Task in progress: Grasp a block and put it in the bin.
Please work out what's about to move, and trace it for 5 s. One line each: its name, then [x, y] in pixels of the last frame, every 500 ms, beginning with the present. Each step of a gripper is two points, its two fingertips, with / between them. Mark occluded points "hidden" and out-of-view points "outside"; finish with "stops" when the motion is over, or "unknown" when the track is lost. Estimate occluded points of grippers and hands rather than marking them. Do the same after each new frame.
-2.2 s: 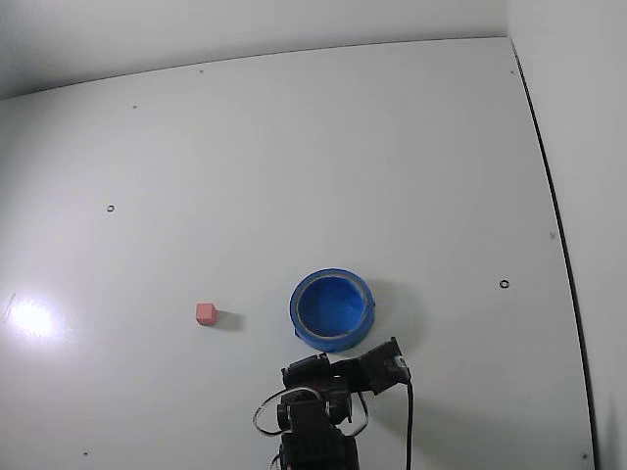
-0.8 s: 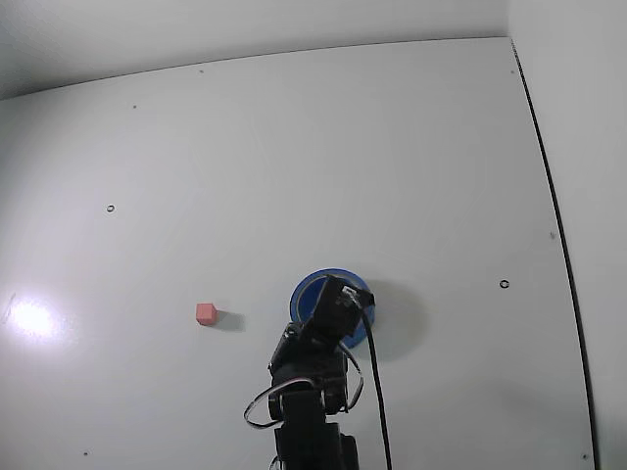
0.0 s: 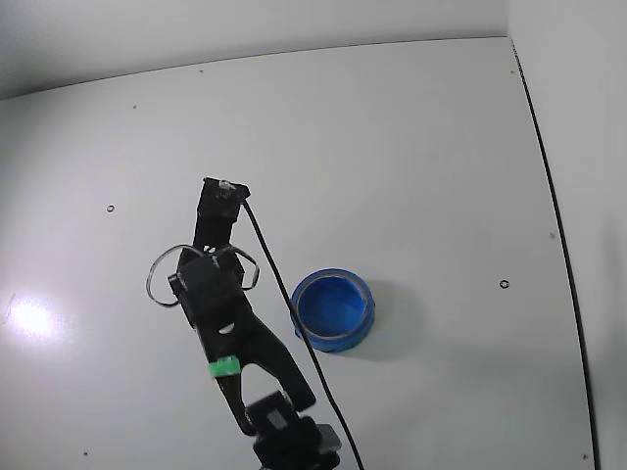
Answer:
gripper: [219, 280]/[202, 271] [212, 299]/[196, 292] [217, 307]/[201, 300] [217, 307]/[190, 295] [206, 289]/[177, 276] [216, 304]/[187, 291] [219, 309]/[190, 296] [219, 308]/[208, 304] [241, 270]/[232, 262] [316, 266]/[309, 255] [356, 297]/[350, 286]

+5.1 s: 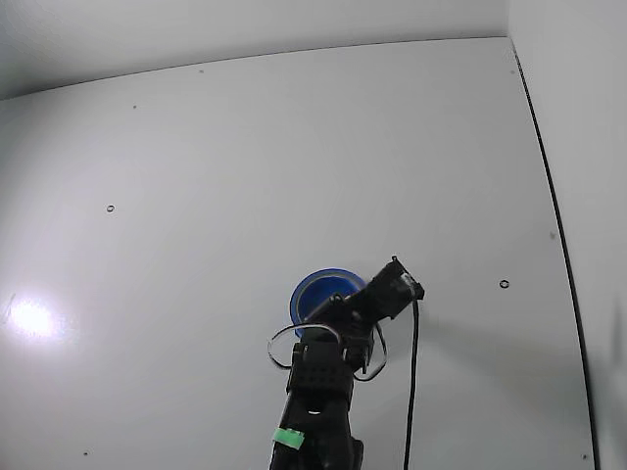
gripper: [355, 302]/[349, 290] [328, 307]/[320, 293] [326, 302]/[325, 301] [309, 253]/[309, 253] [311, 282]/[311, 282] [327, 351]/[327, 351] [328, 356]/[328, 356] stops

